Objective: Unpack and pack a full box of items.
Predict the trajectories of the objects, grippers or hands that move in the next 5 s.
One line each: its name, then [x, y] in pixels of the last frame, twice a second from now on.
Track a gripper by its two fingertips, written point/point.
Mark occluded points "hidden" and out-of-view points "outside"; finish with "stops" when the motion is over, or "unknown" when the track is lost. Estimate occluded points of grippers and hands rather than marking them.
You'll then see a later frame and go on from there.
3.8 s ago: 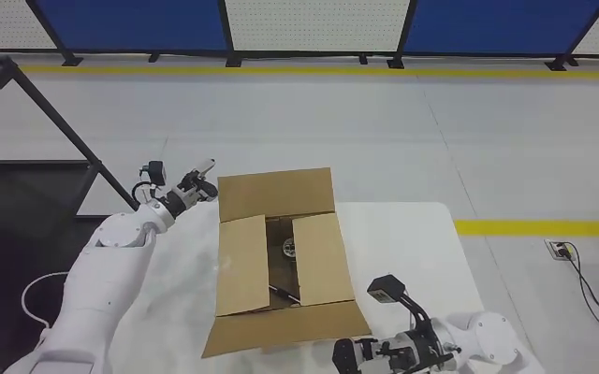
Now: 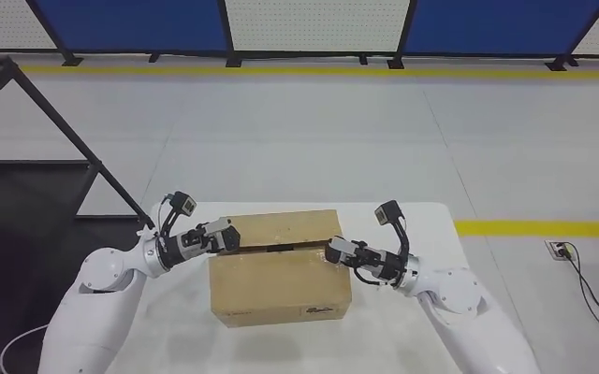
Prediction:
robot's left gripper: [238, 236]/[227, 220] [238, 236]/[227, 220] [239, 241]/[231, 226] [239, 243]/[231, 227] [237, 238]/[226, 223] [219, 223]/[196, 209] [187, 217]/[139, 211] [171, 212]/[119, 210] [163, 214]/[112, 212] [150, 263]/[100, 259] [170, 295]/[125, 283]
robot's right gripper: [332, 239]/[327, 246] [332, 239]/[327, 246] [338, 228]/[332, 238] [334, 227]/[329, 237] [329, 220]/[328, 234] [325, 227]/[325, 241] stops

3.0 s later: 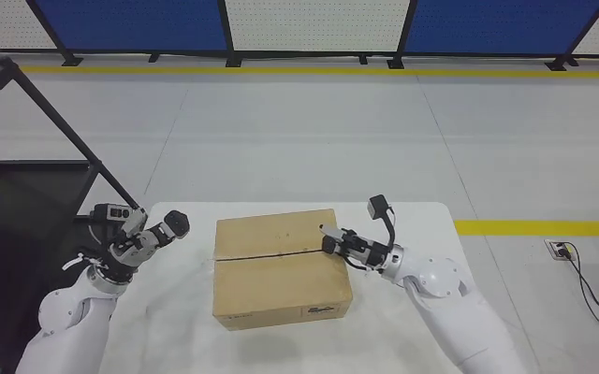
clear tape strip: [192, 280] [192, 280] [192, 280] [192, 280] [192, 280] [192, 280] [191, 279] [188, 275] [178, 262] [166, 252] [158, 244]
robot's left gripper: [187, 217]/[139, 211] [171, 212]/[119, 210] [163, 214]/[112, 212] [150, 263]/[100, 259] [170, 295]/[125, 283] [187, 312]/[150, 290] [195, 306]/[166, 278] [179, 286]/[143, 264] [162, 258]/[111, 245] [143, 238]/[75, 234] [149, 229]/[79, 225]

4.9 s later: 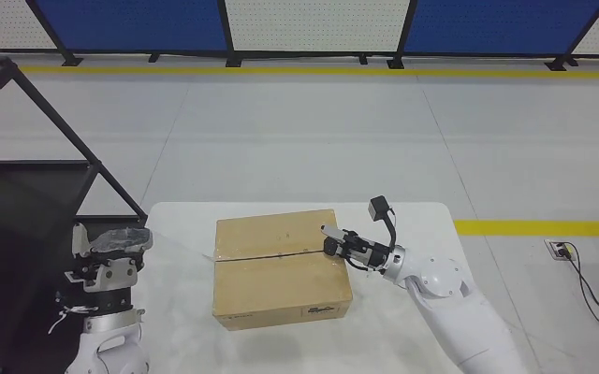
clear tape strip: [155, 244] [167, 242] [178, 239] [191, 238] [208, 239] [227, 239] [249, 235] [268, 229] stops
robot's left gripper: [144, 231]/[73, 227] [158, 222]/[88, 219] [183, 222]/[116, 217] [201, 224]/[136, 220] [220, 224]/[160, 217] [238, 227]/[184, 216] [258, 231]/[215, 216] [275, 236]/[242, 216] [277, 248]/[250, 228] [262, 259]/[225, 245] [259, 280]/[219, 270]

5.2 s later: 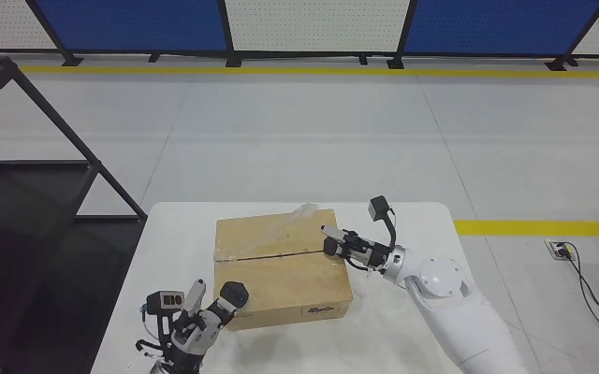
robot's left gripper: [242, 286]/[196, 283] [211, 304]/[161, 302] [193, 282]/[136, 281] [191, 261]/[141, 246] [206, 257]/[165, 235] [211, 255]/[176, 232] [214, 256]/[180, 231] [216, 256]/[184, 229] [216, 257]/[184, 230] [221, 257]/[191, 229] [221, 259]/[191, 231]
robot's right gripper: [323, 226]/[326, 241] [324, 226]/[326, 241] [323, 228]/[326, 242] [318, 226]/[322, 242] [318, 222]/[322, 241] [319, 224]/[321, 241] [320, 227]/[323, 242] [321, 228]/[323, 243] [320, 224]/[323, 240] [319, 225]/[322, 241] [302, 216]/[315, 233]

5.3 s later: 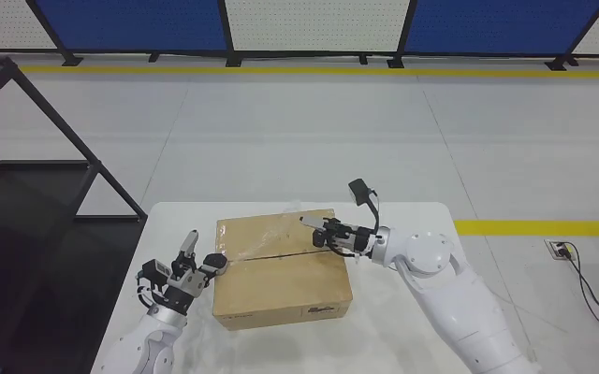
brown cardboard box: [281, 270] [281, 270] [281, 270] [281, 270] [281, 270] [281, 270] [281, 270] [280, 271] [272, 280] [268, 284] [267, 286]
clear tape strip: [263, 234] [263, 234] [263, 234] [261, 234] [260, 234] [260, 234] [260, 234] [259, 234] [255, 243] [255, 247] [255, 248]
robot's left gripper: [221, 259]/[192, 231] [222, 257]/[193, 229] [222, 257]/[193, 229] [218, 255]/[184, 229] [198, 260]/[152, 240] [186, 278]/[124, 274] [181, 276]/[116, 274] [180, 275]/[115, 272] [179, 272]/[114, 268] [184, 271]/[122, 266] [174, 269]/[113, 265]
robot's right gripper: [302, 216]/[315, 233] [303, 186]/[319, 210] [306, 177]/[320, 204] [303, 168]/[318, 201] [296, 165]/[311, 199] [295, 165]/[311, 200] [297, 166]/[315, 201] [322, 163]/[334, 201] [311, 178]/[325, 213] [304, 178]/[315, 214] [299, 183]/[311, 218]

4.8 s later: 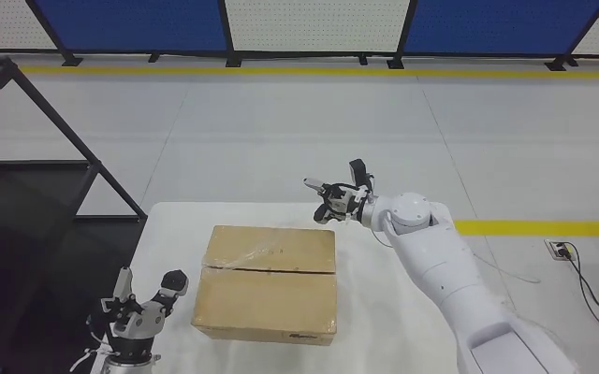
clear tape strip: [256, 248] [254, 249] [254, 250] [254, 250] [254, 249] [253, 247] [251, 245] [248, 241] [237, 241] [234, 244] [240, 246]
robot's left gripper: [182, 273]/[120, 270] [165, 270]/[100, 268] [169, 271]/[104, 269] [169, 271]/[107, 267] [166, 274]/[102, 272] [166, 275]/[103, 273] [170, 274]/[107, 272] [170, 277]/[107, 275] [165, 280]/[99, 280] [162, 282]/[95, 284] [170, 282]/[107, 281]
robot's right gripper: [305, 177]/[316, 213] [296, 189]/[309, 221] [293, 193]/[308, 221] [287, 194]/[301, 222] [281, 196]/[295, 225] [286, 194]/[288, 224] [295, 197]/[287, 225] [293, 197]/[281, 223] [285, 200]/[267, 226] [283, 206]/[268, 230] [288, 192]/[282, 221]

